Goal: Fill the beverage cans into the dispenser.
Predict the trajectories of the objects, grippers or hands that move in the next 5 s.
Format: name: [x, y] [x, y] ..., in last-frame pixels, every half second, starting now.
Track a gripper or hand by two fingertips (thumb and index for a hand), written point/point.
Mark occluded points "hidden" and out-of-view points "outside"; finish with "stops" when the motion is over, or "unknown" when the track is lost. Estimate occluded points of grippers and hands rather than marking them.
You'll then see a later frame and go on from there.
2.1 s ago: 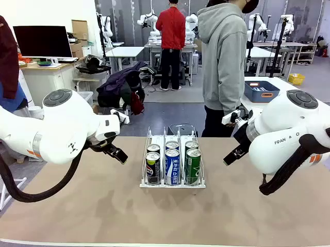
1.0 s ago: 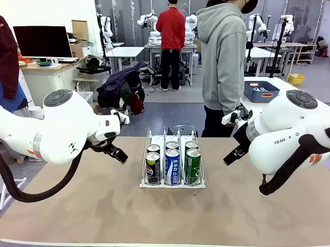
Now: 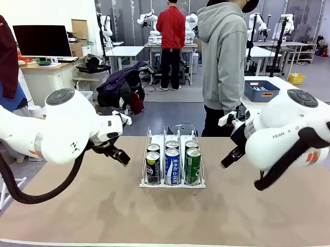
robot's left gripper: [126, 165]/[110, 155] [140, 167]/[128, 158] [114, 139]/[111, 133] [93, 114]/[90, 104] [84, 107]/[80, 96] [85, 107]/[81, 96] [70, 88]/[70, 78] [56, 56]/[58, 43] [57, 55]/[59, 43] [59, 56]/[60, 44] [60, 54]/[60, 42]
robot's right gripper: [237, 154]/[222, 166] [223, 146]/[216, 160] [240, 131]/[238, 144] [274, 102]/[271, 113] [288, 88]/[283, 97] [288, 89]/[283, 98] [303, 67]/[302, 78] [321, 38]/[320, 48] outside outside outside

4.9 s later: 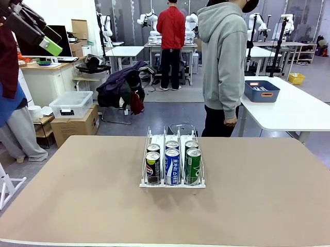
blue plastic basket: [261, 92] [261, 92] [261, 92] [261, 92] [261, 92] [261, 92] [261, 92] [261, 92] [263, 74] [258, 71] [251, 76]
hand on the left: [236, 122]/[233, 126] [236, 122]/[233, 126] [236, 122]/[233, 126] [236, 122]/[233, 126] [236, 123]/[233, 126] [236, 123]/[233, 127] [249, 98]/[246, 102] [270, 91]/[269, 99] [272, 69]/[270, 78] [262, 66]/[260, 75] [239, 72]/[237, 79]
hand on the right: outside outside outside outside outside outside outside outside [249, 60]/[253, 61] [249, 60]/[255, 61] [258, 66]/[265, 67]
robot's left gripper: [60, 54]/[60, 42] [60, 54]/[60, 42] [58, 48]/[58, 36] stops

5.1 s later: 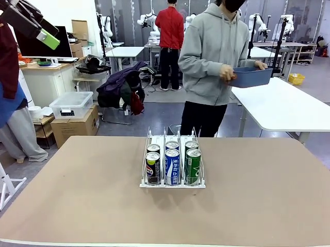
blue plastic basket: [250, 77] [216, 87] [173, 90] [161, 93] [165, 95] [171, 94] [177, 94] [176, 97] [170, 94] [160, 92] [161, 94]
green beverage can: hidden hidden hidden [162, 88] [165, 91] [171, 90] [177, 90] [183, 76] [213, 34] [240, 60] [244, 59]
hand on the left: [234, 74]/[233, 79] [192, 79]/[190, 87] [146, 81]/[141, 90] [134, 83]/[129, 91] [137, 85]/[132, 93] [142, 85]/[137, 93] [149, 85]/[145, 92] [150, 89]/[145, 93] [144, 88]/[139, 93] [134, 87]/[128, 90] [135, 88]/[128, 90]
hand on the right: [260, 67]/[267, 68] [236, 76]/[243, 77] [204, 75]/[204, 83] [192, 79]/[193, 88] [195, 80]/[199, 89] [195, 79]/[198, 88] [173, 80]/[176, 88] [182, 71]/[182, 79] [210, 35]/[208, 39] [231, 53]/[241, 67] [235, 53]/[245, 66]

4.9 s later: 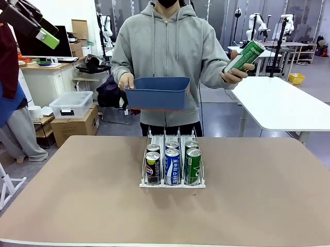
blue plastic basket: [158, 94] [172, 93] [176, 93] [177, 94] stops
green beverage can: [243, 58] [248, 62] [250, 62] [252, 63] [252, 62] [252, 62] [253, 62] [254, 61] stops
hand on the left: [132, 87]/[125, 90] [145, 88]/[140, 92] [149, 86]/[144, 92] [150, 86]/[146, 93] stops
hand on the right: [235, 51]/[244, 65] [238, 57]/[248, 70] [240, 57]/[250, 69] [241, 58]/[251, 71] [242, 58]/[252, 70] [242, 57]/[252, 70] [243, 57]/[253, 69] [243, 56]/[254, 69] [244, 56]/[255, 68] stops
robot's right gripper: outside outside outside [321, 30]/[317, 38] [293, 35]/[289, 41] [271, 39]/[265, 42] [269, 44]/[264, 47] [265, 53]/[261, 55] [262, 56]/[259, 57] [261, 57]/[258, 59] [260, 60]/[258, 61]

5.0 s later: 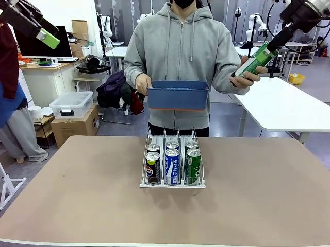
green beverage can: [256, 61] [256, 61] [256, 61] [256, 62] [256, 64] [256, 65] [256, 67] [253, 78] [241, 108] [236, 123] [236, 124]
hand on the left: [151, 87]/[146, 94] [150, 87]/[146, 94] [150, 87]/[146, 94] [149, 87]/[145, 94] [147, 86]/[144, 94] [149, 85]/[145, 92] [150, 84]/[146, 91] [152, 80]/[148, 87] stops
hand on the right: [245, 56]/[257, 68] [245, 56]/[257, 69] [245, 56]/[257, 69] [247, 55]/[266, 76] [245, 55]/[272, 86] [228, 65]/[246, 88] [212, 75]/[220, 91] [208, 80]/[211, 91] stops
robot's right gripper: [260, 60]/[258, 61] [259, 60]/[258, 61] [260, 60]/[258, 61] [260, 60]/[258, 61] [260, 60]/[258, 61] [260, 60]/[258, 61] [260, 61]/[258, 62] [259, 75]/[252, 77] [244, 110]/[236, 115] [239, 121]/[231, 128] [241, 120]/[233, 128]

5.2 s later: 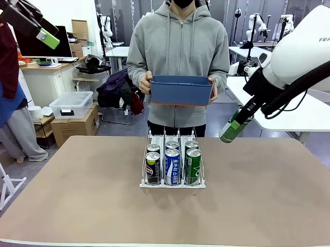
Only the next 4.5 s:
green beverage can: [236, 125] [227, 138] [217, 149] [208, 160] [207, 164] [205, 164] [203, 161] [199, 157] [196, 161] [193, 165]
green beverage can: [193, 167] [193, 167] [193, 167] [193, 167] [193, 167] [191, 165] [189, 162] [188, 156] stops
green beverage can: [191, 157] [191, 157] [191, 157] [191, 157] [191, 157] [191, 156] [191, 154] [190, 148] stops
robot's right gripper: [241, 121]/[233, 128] [230, 136]/[228, 138] [221, 145]/[212, 156] [210, 157]/[201, 168] [210, 159]/[201, 169] [208, 162]/[199, 172] [207, 156]/[198, 165] [204, 152]/[194, 160] [199, 156]/[190, 164] [198, 157]/[188, 168]

